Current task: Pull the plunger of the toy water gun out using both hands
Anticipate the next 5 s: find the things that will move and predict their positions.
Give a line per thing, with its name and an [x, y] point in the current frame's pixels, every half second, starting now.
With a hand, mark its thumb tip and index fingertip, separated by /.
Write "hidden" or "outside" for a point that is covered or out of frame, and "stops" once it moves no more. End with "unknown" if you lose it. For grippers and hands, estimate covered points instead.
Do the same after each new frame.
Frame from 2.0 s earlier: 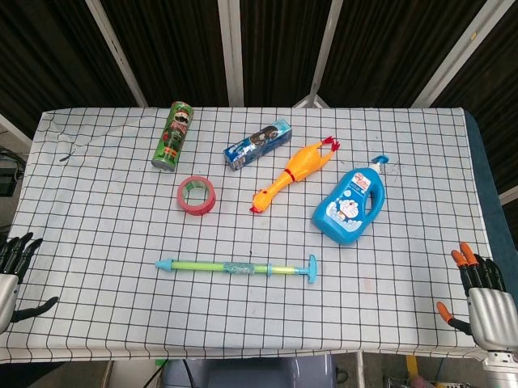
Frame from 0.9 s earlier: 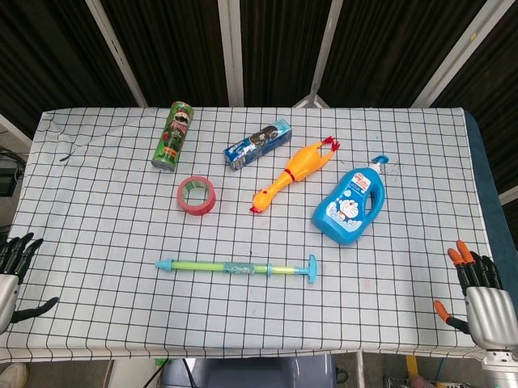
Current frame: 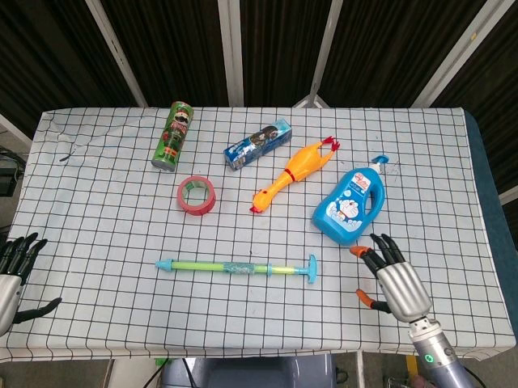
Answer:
left robot hand: [61, 300]/[47, 240] [61, 300]/[49, 240] [62, 300]/[49, 240] [65, 299]/[52, 240] [66, 298]/[53, 239] [65, 298]/[52, 239] [65, 298]/[51, 239] [67, 298]/[54, 239] [75, 291]/[67, 235] [109, 265]/[117, 229] [149, 260]/[161, 230]
right robot hand: [358, 291]/[351, 250] [319, 294]/[308, 260] [302, 288]/[295, 260] [294, 284]/[288, 261] [293, 282]/[290, 263] [295, 279]/[294, 264] [295, 278]/[297, 267] [294, 276]/[299, 269] [294, 277]/[299, 270] stops

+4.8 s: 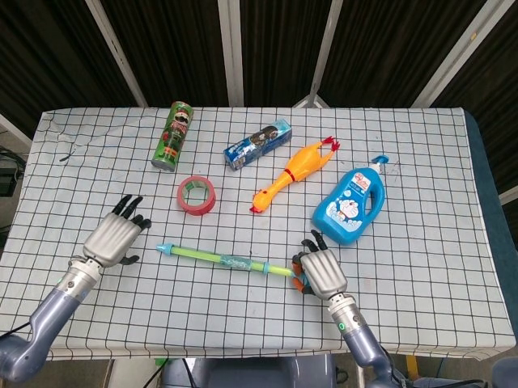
green and blue toy water gun: [236, 262] [236, 264] [236, 265] [236, 266] [237, 265] [238, 264] [239, 262] [239, 261] [240, 258] [241, 255] [247, 245]
left robot hand: [138, 258]/[150, 226] [165, 264]/[177, 238] [171, 265]/[181, 242] [176, 266]/[183, 246] [172, 268]/[176, 248] [159, 268]/[164, 250] [148, 267]/[151, 248] [136, 268]/[140, 249] [128, 266]/[132, 247] [124, 264]/[128, 244] [122, 268]/[135, 235]
right robot hand: [294, 280]/[298, 273] [294, 280]/[298, 274] [293, 280]/[298, 274] [294, 279]/[299, 273] [299, 276]/[303, 270] [311, 274]/[315, 268] [324, 271]/[329, 266] [337, 270]/[342, 264] [346, 267]/[351, 262] [352, 264]/[357, 259] [358, 266]/[357, 236]

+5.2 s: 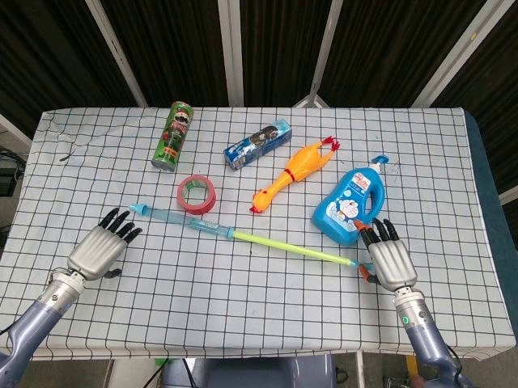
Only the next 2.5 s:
green and blue toy water gun: [252, 238] [255, 239] [256, 245] [256, 251] stops
left robot hand: [121, 272]/[141, 230] [121, 274]/[141, 229] [111, 275]/[129, 225] [103, 276]/[117, 225] [79, 291]/[81, 236] [60, 303]/[53, 244]
right robot hand: [361, 267]/[356, 221] [371, 268]/[370, 219] [376, 274]/[375, 219] [381, 273]/[383, 216] [407, 294]/[414, 238] [427, 310]/[439, 255]

